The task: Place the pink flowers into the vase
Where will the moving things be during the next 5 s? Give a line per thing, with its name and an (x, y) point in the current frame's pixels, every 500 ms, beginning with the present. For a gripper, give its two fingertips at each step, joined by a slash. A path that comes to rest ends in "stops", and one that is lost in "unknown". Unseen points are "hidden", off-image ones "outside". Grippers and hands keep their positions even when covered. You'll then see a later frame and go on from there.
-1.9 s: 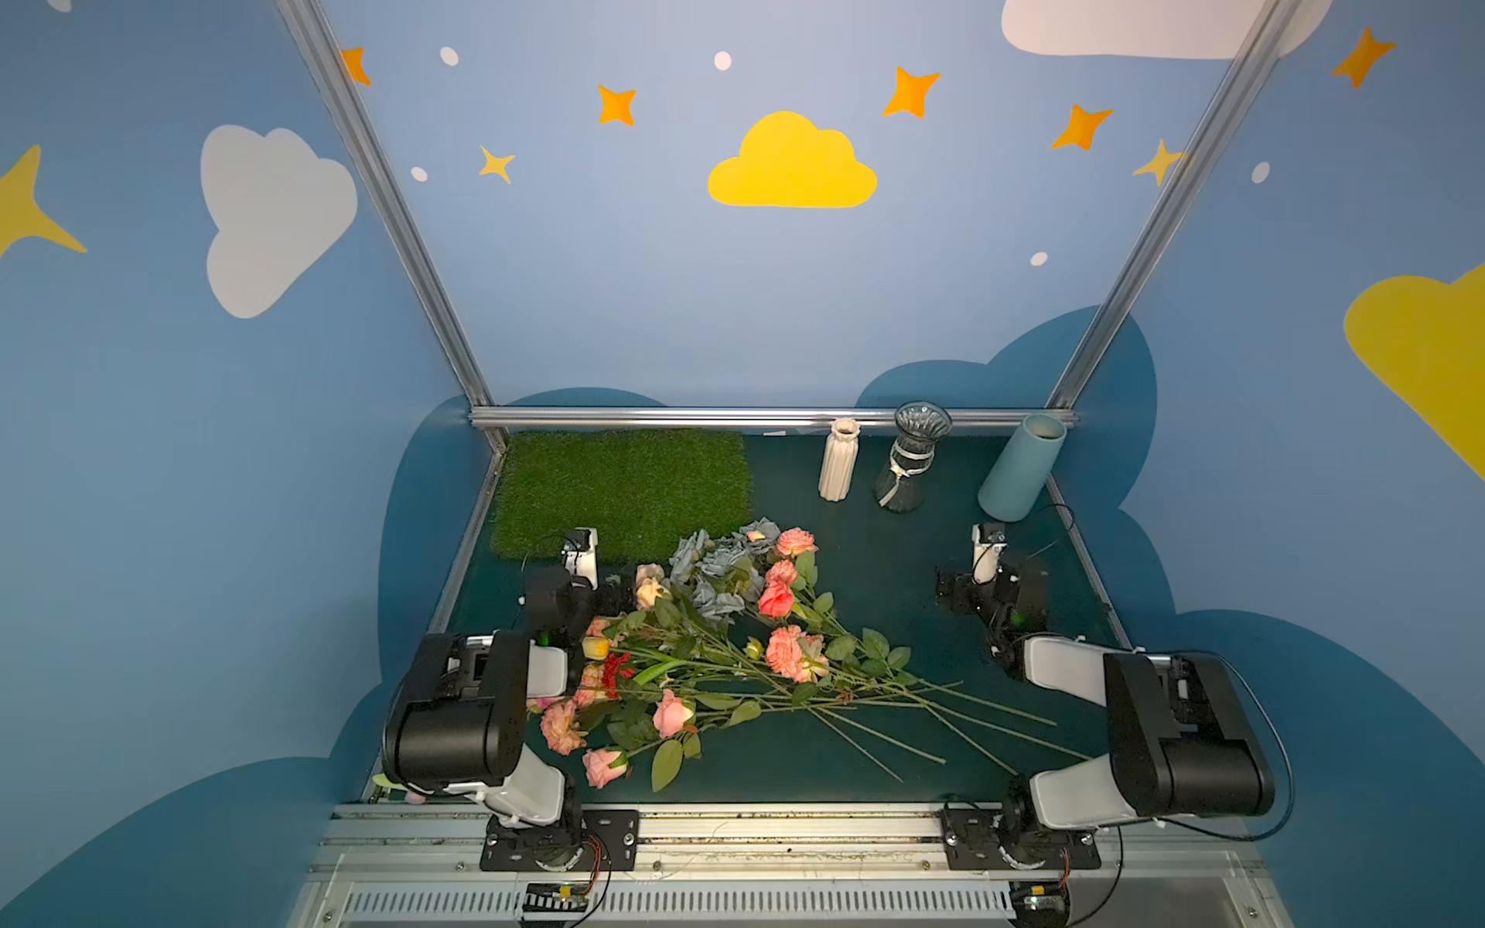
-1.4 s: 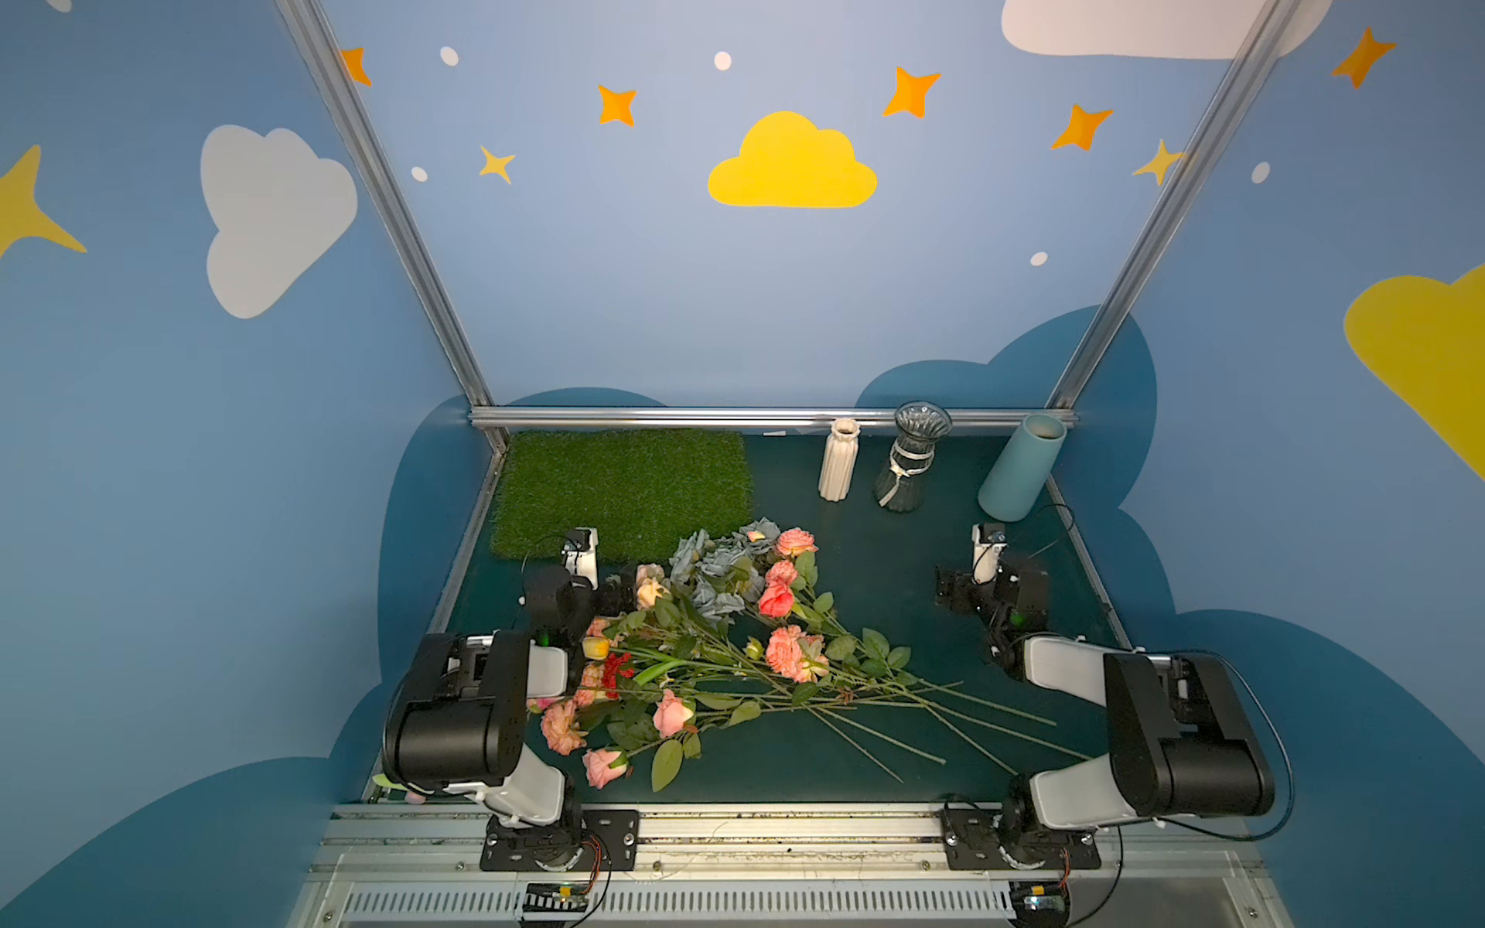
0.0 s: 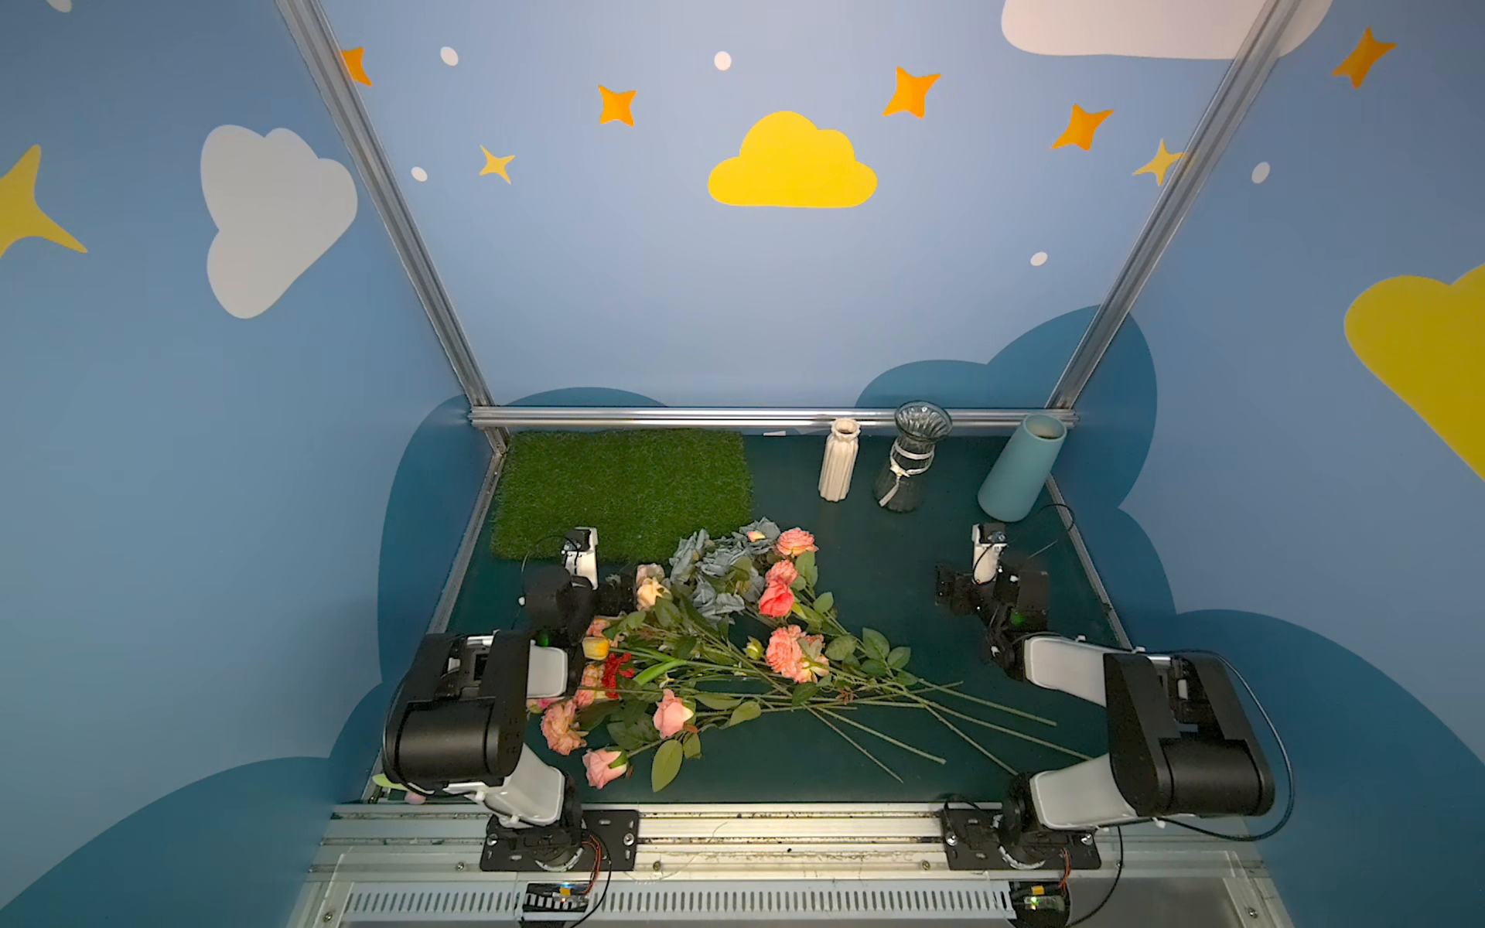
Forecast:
left gripper: (636, 573)/(636, 601) (651, 540)/(654, 579) (665, 514)/(669, 561) (672, 518)/(674, 557) (679, 523)/(678, 554) (691, 537)/(685, 565) stops
right gripper: (937, 573)/(937, 601) (943, 533)/(943, 569) (941, 503)/(941, 545) (914, 514)/(914, 557) (886, 525)/(886, 568) (869, 558)/(875, 604) (860, 617)/(876, 660) (840, 659)/(861, 696) (835, 666)/(856, 701) (886, 685)/(922, 708) (898, 691)/(937, 708)

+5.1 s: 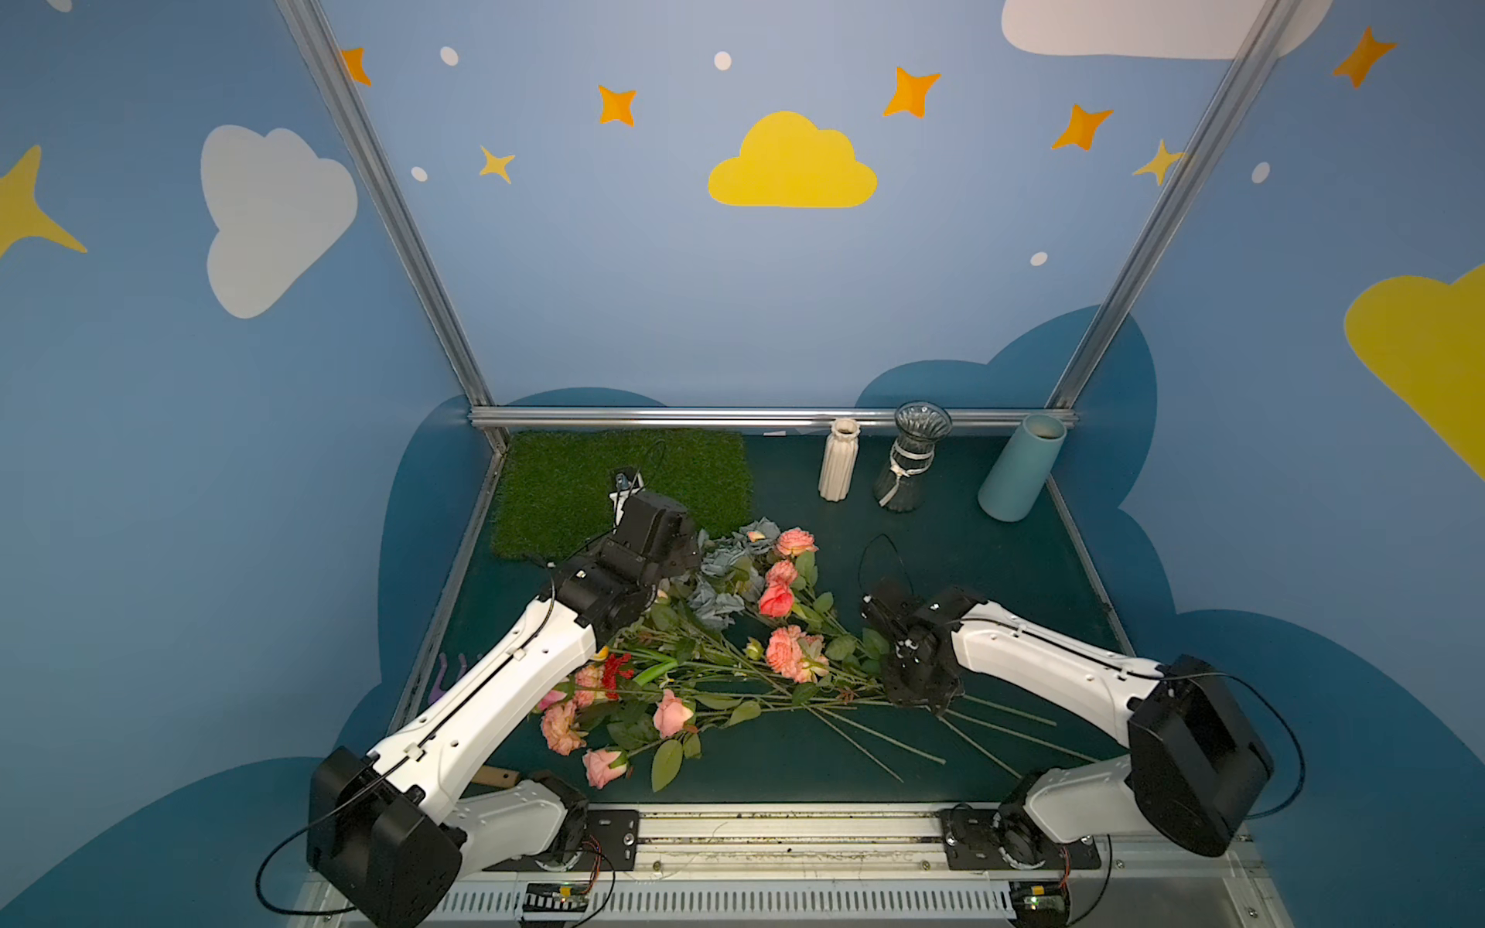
peach-pink double-bloom flower stem: (868, 670) (868, 670) (861, 656) (856, 648) (851, 645) stops
right gripper: (898, 691)/(937, 708) (893, 694)/(928, 705) (893, 670)/(911, 679) (887, 662)/(902, 670) (877, 661)/(891, 668) (865, 659)/(879, 666) stops

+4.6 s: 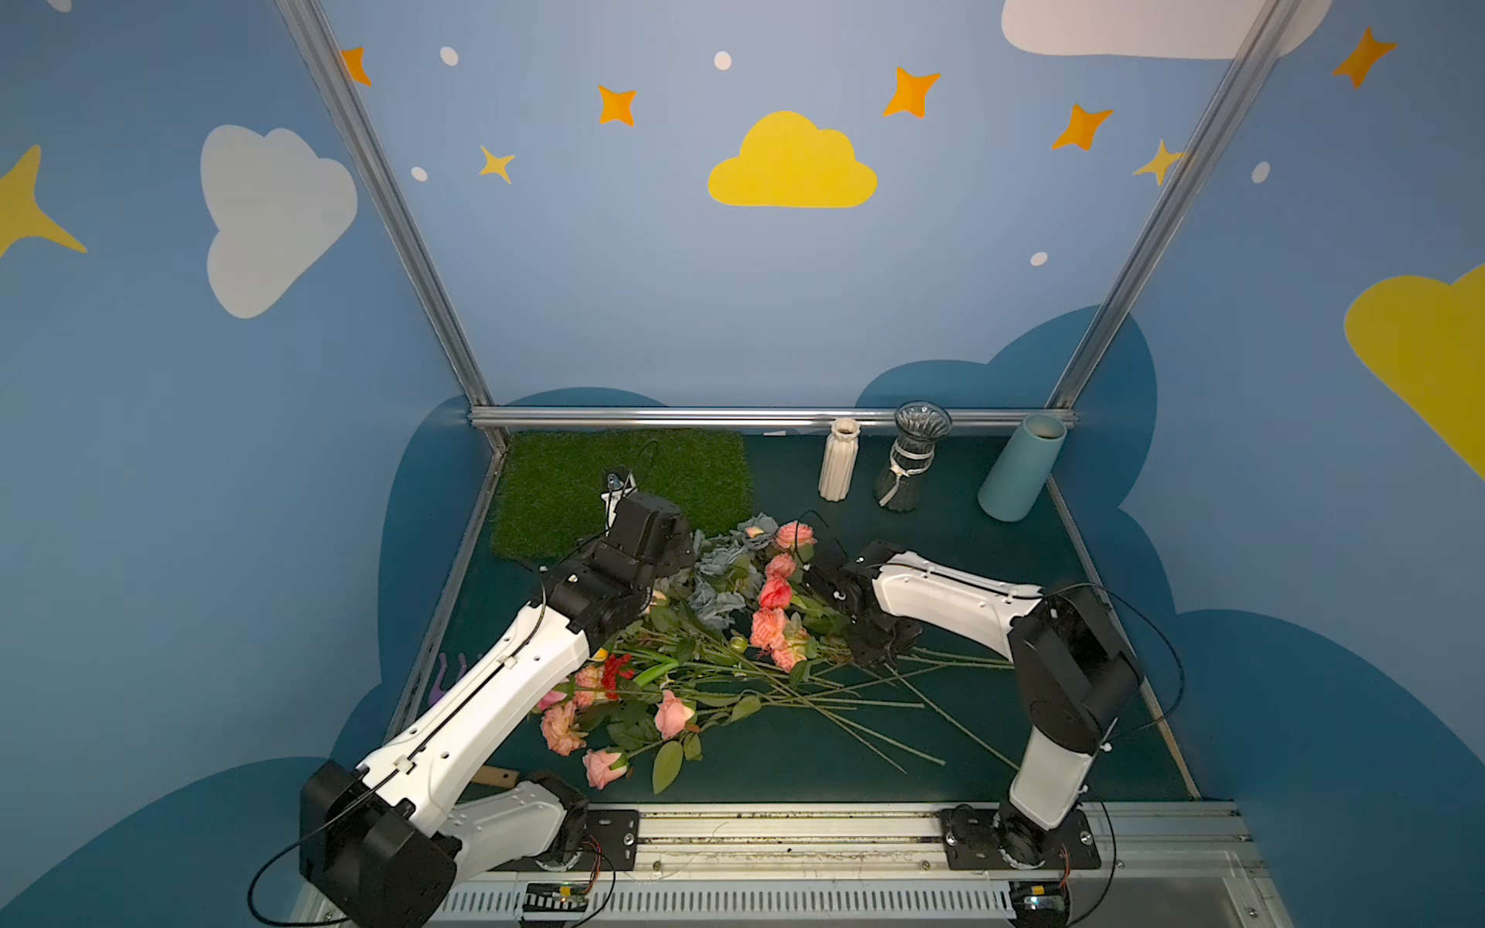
left gripper: (694, 543)/(687, 571) (693, 544)/(686, 571) (692, 544)/(685, 572) (691, 545)/(684, 573) (693, 545)/(686, 573) (700, 554)/(693, 582) (731, 599)/(722, 626) (787, 677)/(777, 703) (749, 680)/(738, 703) (858, 634)/(846, 661) (914, 637)/(895, 664)
right gripper: (865, 657)/(879, 664) (865, 653)/(881, 660) (865, 650)/(882, 657) (865, 647)/(884, 654) (859, 641)/(879, 648) (852, 636)/(873, 646) (845, 636)/(863, 661) (872, 610)/(882, 645) (877, 610)/(886, 643) (932, 591)/(934, 625) (965, 584)/(963, 619)

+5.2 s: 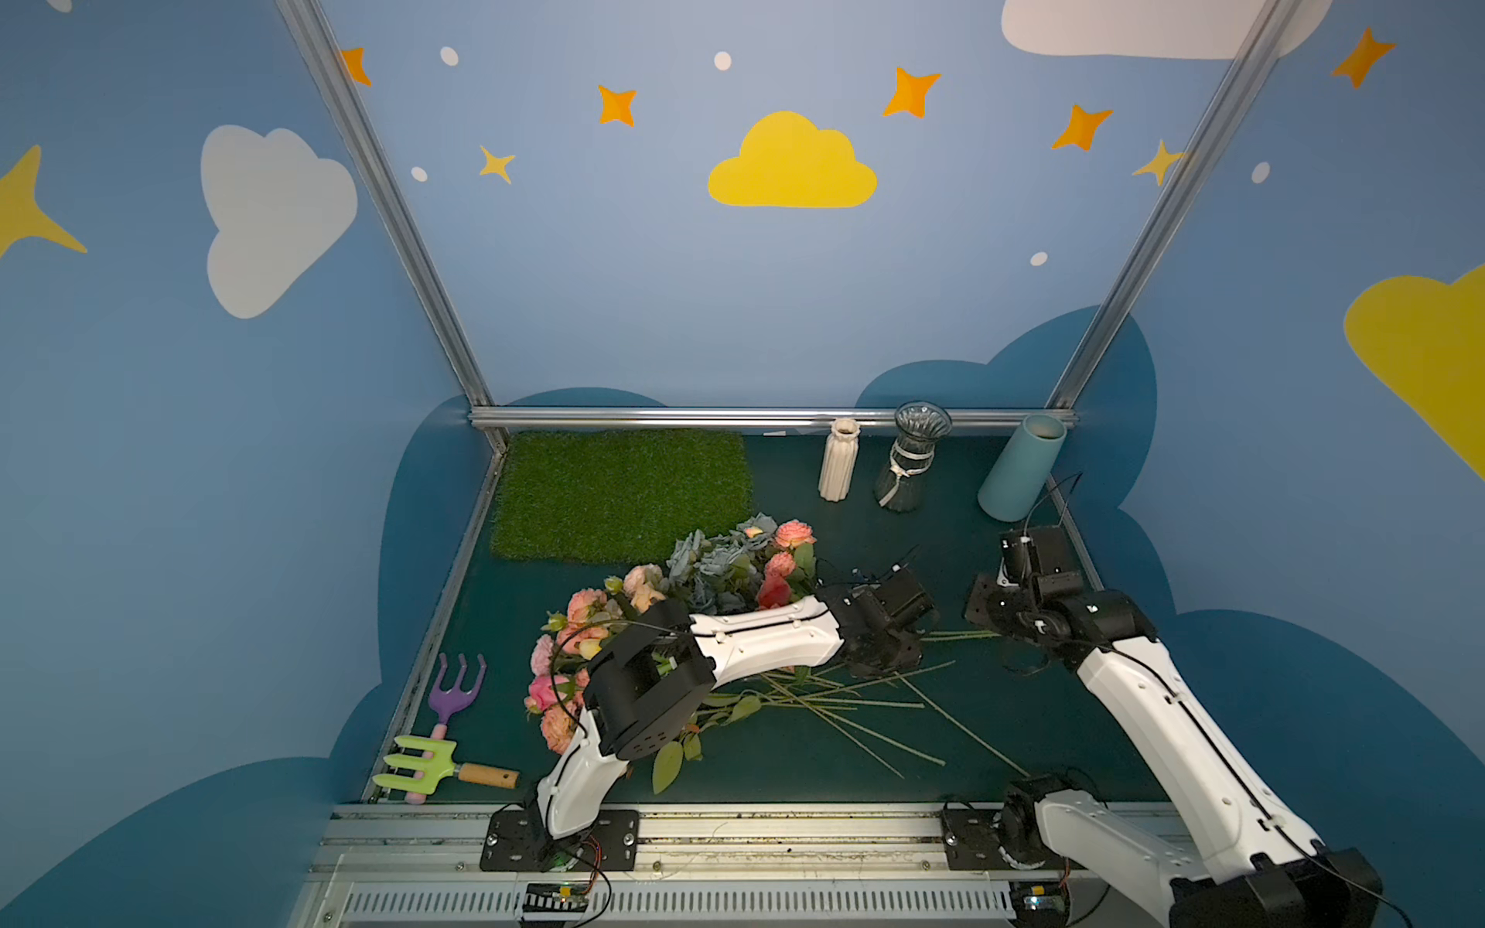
left gripper: (924, 647)/(900, 673) (921, 638)/(898, 664) (926, 631)/(910, 664) (916, 633)/(905, 654) (908, 624)/(900, 639) (907, 614)/(898, 632) (911, 603)/(898, 632) (891, 571)/(878, 604) (829, 539)/(822, 572) (785, 532)/(781, 563) (781, 529)/(776, 561)
right gripper: (970, 585)/(968, 619) (968, 585)/(965, 619) (968, 587)/(965, 622) (966, 587)/(964, 622) (964, 588)/(962, 622) (964, 590)/(962, 623) (973, 598)/(977, 632) (980, 611)/(993, 644) (982, 610)/(996, 644) (994, 601)/(1009, 638) (994, 594)/(1013, 629)

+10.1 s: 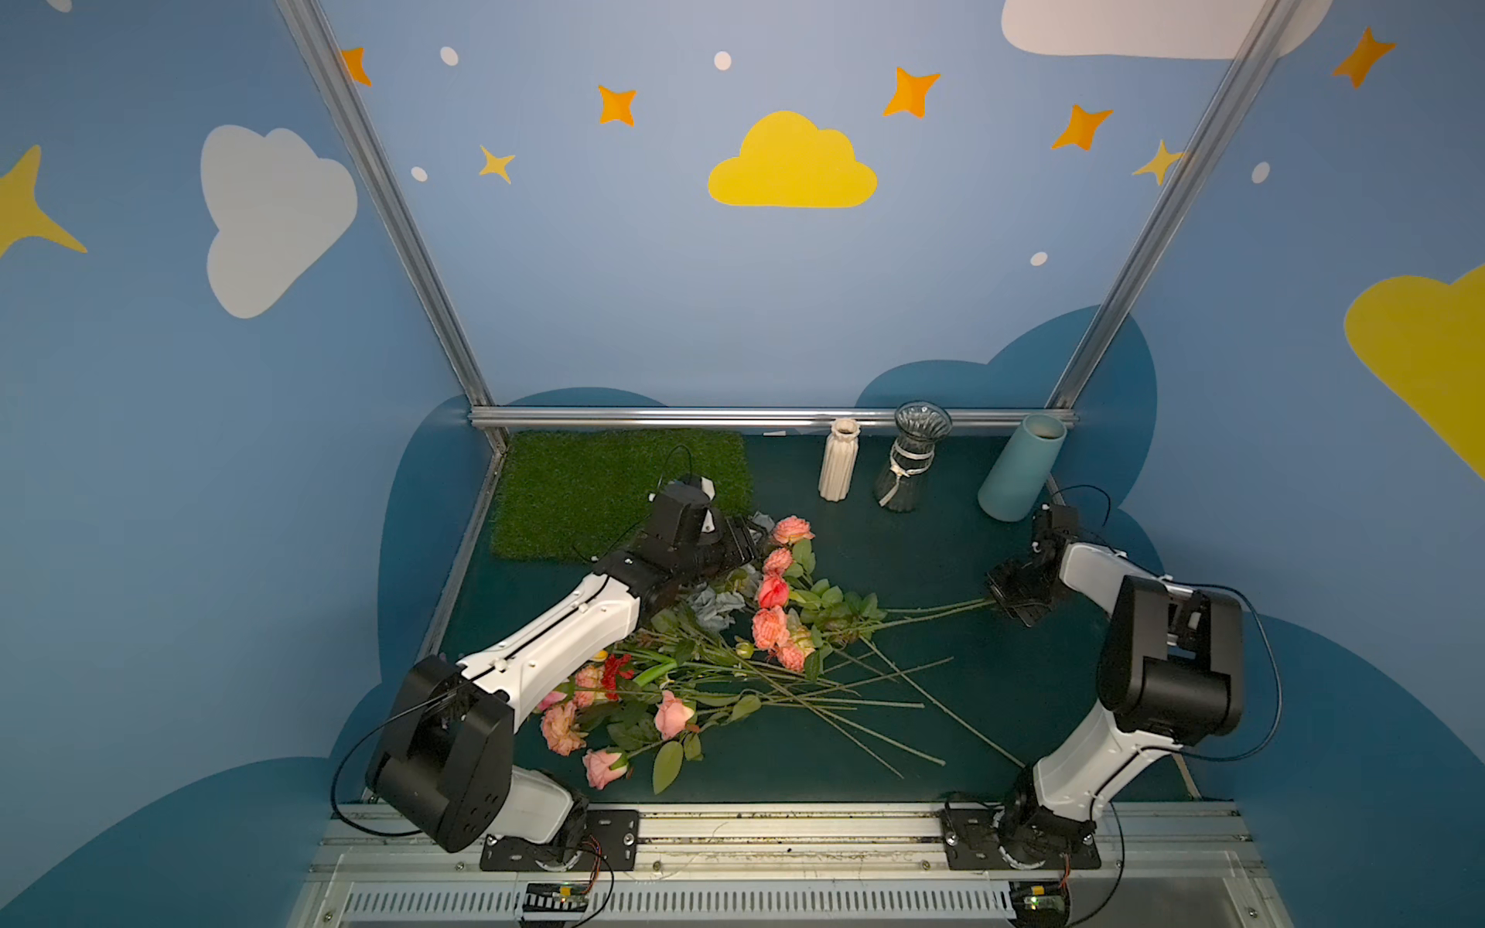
peach-pink double-bloom flower stem: (845, 624) (848, 632) (851, 640) (845, 640) (854, 624) (850, 579) (847, 534) (840, 508) (827, 512) (823, 484) (811, 452)
left gripper: (761, 529)/(756, 561) (760, 529)/(755, 561) (759, 529)/(754, 561) (754, 527)/(749, 559) (759, 506)/(759, 538) (839, 525)/(836, 554) (919, 545)/(914, 571) (951, 550)/(940, 578) (927, 519)/(931, 554) (895, 500)/(902, 524) (866, 474)/(874, 489)
right gripper: (988, 594)/(998, 606) (990, 594)/(999, 606) (991, 594)/(1000, 606) (998, 599)/(1005, 610) (1019, 585)/(1023, 596) (1026, 554)/(1029, 566) (1033, 524)/(1035, 536) (1030, 508)/(1033, 520) (1019, 499)/(1022, 511) (1014, 503)/(1018, 520) (999, 499)/(1005, 522)

